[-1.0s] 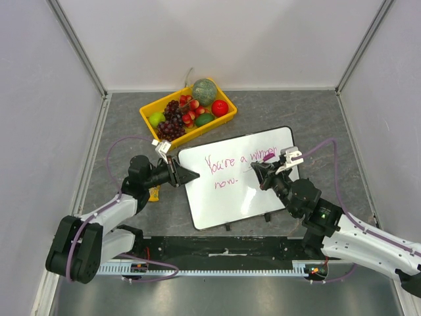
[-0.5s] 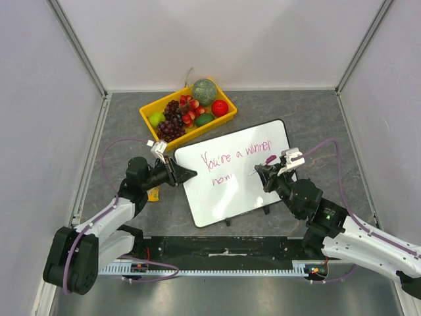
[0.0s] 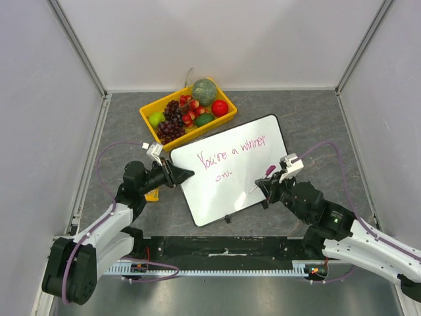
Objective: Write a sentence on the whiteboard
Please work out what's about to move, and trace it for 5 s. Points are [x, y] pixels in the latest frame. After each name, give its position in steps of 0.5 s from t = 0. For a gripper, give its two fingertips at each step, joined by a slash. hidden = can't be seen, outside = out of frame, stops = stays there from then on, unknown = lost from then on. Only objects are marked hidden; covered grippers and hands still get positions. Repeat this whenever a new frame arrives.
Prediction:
white marker with magenta cap: [262, 180] [263, 193] [262, 205] [264, 210] [272, 223] [279, 235] stops
robot's left gripper: [189, 171]/[191, 171] [179, 168]/[187, 170] [171, 166]/[184, 168] [171, 167]/[184, 169] [171, 167]/[184, 168] [171, 167]/[184, 168] [171, 167]/[185, 169] [172, 168]/[186, 170] [169, 165]/[184, 169] [163, 157]/[179, 160] [153, 154]/[171, 153]
robot's right gripper: [258, 180]/[258, 180] [259, 196]/[259, 196] [258, 207]/[258, 207] [259, 211]/[261, 211] [258, 209]/[269, 212] [258, 200]/[277, 206] [260, 190]/[281, 193] [252, 180]/[276, 178] [251, 166]/[275, 164] [245, 160]/[268, 158] [250, 140]/[274, 138]

